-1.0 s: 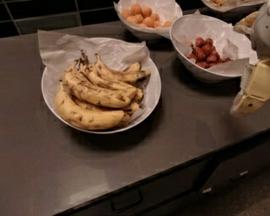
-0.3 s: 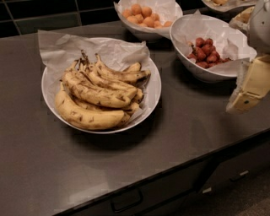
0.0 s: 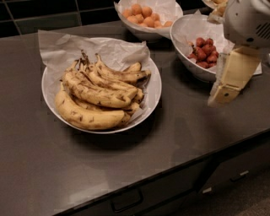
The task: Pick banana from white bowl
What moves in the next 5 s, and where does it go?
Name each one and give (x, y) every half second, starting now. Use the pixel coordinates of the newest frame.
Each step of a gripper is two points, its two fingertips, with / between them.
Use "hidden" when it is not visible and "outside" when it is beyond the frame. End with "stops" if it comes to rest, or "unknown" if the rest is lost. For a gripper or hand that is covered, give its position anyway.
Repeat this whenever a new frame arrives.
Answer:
robot gripper: (212, 105)/(209, 19) (188, 99)/(183, 19) (173, 97)/(168, 20) (153, 99)/(153, 24) (142, 100)/(144, 26) (129, 101)/(132, 37) (114, 92)/(113, 55) (104, 91)/(104, 61) (96, 98)/(94, 69) (95, 102)/(93, 72) (99, 102)/(96, 74)

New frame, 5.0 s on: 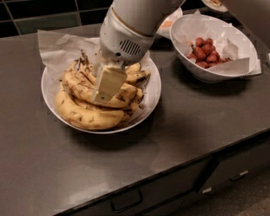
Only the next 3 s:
robot gripper: (99, 102)/(96, 74) (100, 102)/(98, 76) (99, 105)/(98, 78) (98, 107)/(98, 81) (99, 106)/(98, 84) (100, 104)/(99, 83) (105, 97)/(102, 77)

